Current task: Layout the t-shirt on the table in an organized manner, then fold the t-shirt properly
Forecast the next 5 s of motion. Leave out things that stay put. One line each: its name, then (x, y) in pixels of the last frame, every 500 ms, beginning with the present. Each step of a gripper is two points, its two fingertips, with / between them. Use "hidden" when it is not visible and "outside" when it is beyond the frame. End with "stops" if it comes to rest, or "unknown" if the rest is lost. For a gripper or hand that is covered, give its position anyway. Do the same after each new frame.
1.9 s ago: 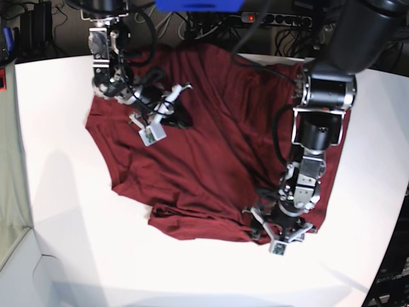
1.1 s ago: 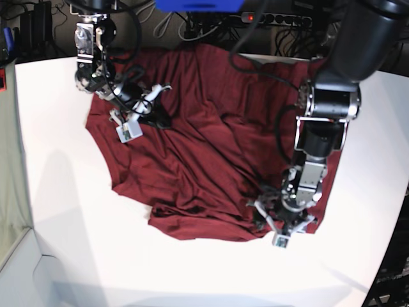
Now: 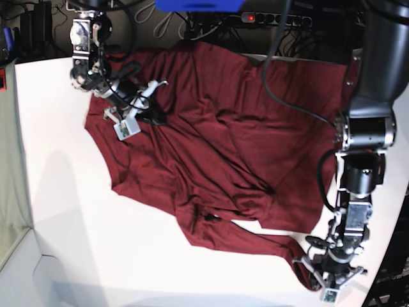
dark red t-shirt: (224, 141) (225, 141) (225, 141) (222, 141) (219, 141) (215, 141) (216, 141) (216, 139) (214, 136) stops
robot's left gripper: (320, 292)/(314, 291) (361, 262)/(333, 263) (336, 229)/(306, 231) (325, 191)/(296, 191) (351, 182)/(322, 183) (367, 176)/(339, 177) (386, 206)/(355, 211) (335, 191)/(306, 191) (343, 152)/(312, 149) (337, 183)/(307, 182) (327, 188)/(324, 188)
robot's right gripper: (162, 123)/(161, 124) (162, 124)/(160, 125) (146, 151)/(144, 152) (135, 182)/(134, 183) (117, 193)/(116, 193) (86, 196)/(84, 196) (86, 195)/(85, 195) (85, 192)/(84, 192) (86, 194)/(84, 194) (89, 196)/(88, 196) (89, 196)/(88, 196)

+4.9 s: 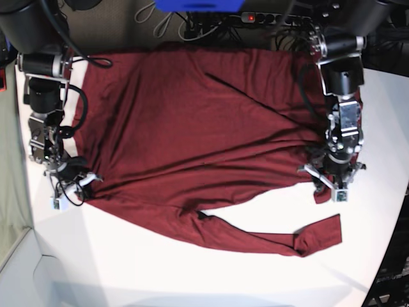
dark red t-shirt: (212, 135) (215, 137) (215, 143) (214, 148) (213, 149) (212, 149) (228, 141) (230, 141) (228, 141) (225, 140) (224, 140)
robot's left gripper: (329, 187)/(316, 187) (348, 204)/(346, 205) (354, 252)/(352, 253) (349, 238)/(322, 246) (353, 197)/(324, 203) (350, 155)/(332, 157) (375, 120)/(358, 124) (375, 126)/(357, 131) (386, 146)/(368, 152) (379, 172)/(361, 179) (360, 204)/(342, 209)
robot's right gripper: (89, 196)/(88, 196) (90, 196)/(88, 196) (90, 196)/(89, 196) (90, 196)/(89, 196) (80, 197)/(79, 197) (79, 203)/(78, 203) (86, 208)/(85, 208) (112, 202)/(110, 202) (113, 189)/(112, 189) (101, 207)/(99, 207) (89, 222)/(88, 222)

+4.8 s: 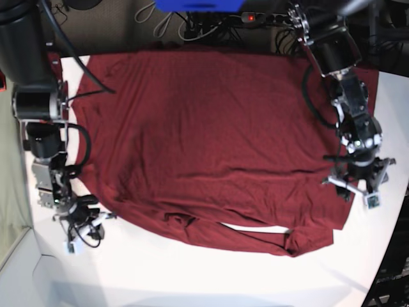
dark red t-shirt: (224, 140) (224, 140) (223, 140) (219, 141) (214, 141) (214, 142) (214, 143) (215, 144) (215, 144) (212, 149) (209, 155)
robot's left gripper: (366, 193)/(347, 198) (360, 198)/(342, 202) (363, 179)/(345, 183) (354, 178)/(338, 182) (342, 201)/(326, 206) (358, 206)/(342, 212) (370, 210)/(355, 217) (365, 160)/(348, 165) (356, 134)/(340, 139) (357, 158)/(342, 166) (353, 161)/(337, 168)
robot's right gripper: (103, 234)/(102, 234) (89, 196)/(87, 196) (99, 167)/(97, 167) (86, 193)/(85, 193) (91, 203)/(90, 202) (75, 226)/(74, 226) (87, 203)/(86, 203) (98, 160)/(97, 160) (102, 147)/(100, 148) (87, 185)/(86, 184) (66, 202)/(65, 201)

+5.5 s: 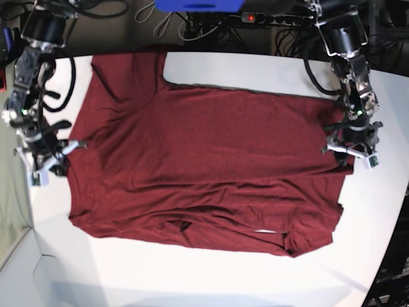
dark red t-shirt: (206, 160) (206, 160) (207, 160) (207, 160) (207, 160) (207, 160) (208, 161) (214, 170) (227, 177) (233, 178) (233, 177)
robot's left gripper: (355, 159)/(339, 166) (359, 165)/(341, 172) (282, 147)/(261, 146) (242, 129)/(221, 123) (245, 143)/(225, 138) (251, 139)/(231, 132) (252, 137)/(232, 131) (279, 153)/(259, 150) (288, 149)/(268, 146) (301, 141)/(281, 140) (239, 135)/(219, 129)
robot's right gripper: (66, 181)/(64, 181) (105, 113)/(103, 113) (108, 116)/(106, 117) (102, 83)/(100, 84) (103, 67)/(88, 68) (108, 68)/(92, 68) (102, 85)/(101, 85) (97, 168)/(95, 168) (125, 227)/(123, 228) (149, 243)/(145, 244) (107, 220)/(91, 224)

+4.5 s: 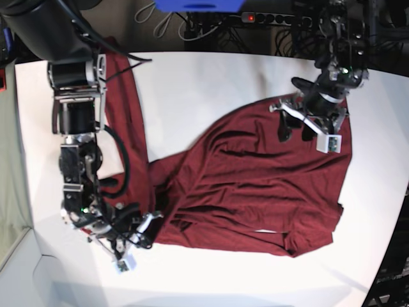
dark red t-shirt: (233, 178) (233, 177) (233, 177) (233, 177) (235, 179) (239, 182) (242, 185) (247, 185) stops
robot's left gripper: (301, 141)/(281, 140) (239, 135)/(219, 129) (171, 107)/(146, 87) (135, 105)/(111, 76) (164, 111)/(164, 110) (237, 152)/(236, 151) (323, 141)/(322, 140) (371, 151)/(370, 151) (348, 137)/(347, 136) (345, 133)/(344, 133) (345, 134)/(344, 134)
robot's right gripper: (149, 243)/(145, 244) (107, 220)/(91, 224) (72, 193)/(57, 196) (75, 184)/(60, 187) (72, 185)/(57, 188) (74, 186)/(58, 188) (105, 193)/(89, 197) (132, 189)/(117, 195) (156, 199)/(142, 204) (156, 214)/(142, 217) (163, 207)/(147, 209)

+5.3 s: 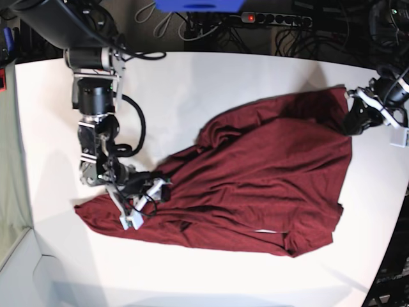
dark red t-shirt: (246, 185) (245, 185) (239, 181) (228, 174) (217, 167) stops
robot's left gripper: (345, 134)/(344, 134) (345, 135)/(344, 135) (342, 134)/(341, 134) (308, 110)/(308, 110) (302, 85)/(301, 85) (301, 76)/(300, 76) (295, 80)/(295, 80) (315, 85)/(298, 78) (358, 140)/(338, 145) (336, 135)/(330, 136) (331, 168)/(326, 169)
robot's right gripper: (167, 199)/(151, 201) (157, 200)/(156, 200) (101, 185)/(100, 185) (58, 165)/(57, 164) (64, 149)/(63, 149) (75, 150)/(74, 150) (76, 149)/(75, 148) (81, 149)/(80, 149) stops

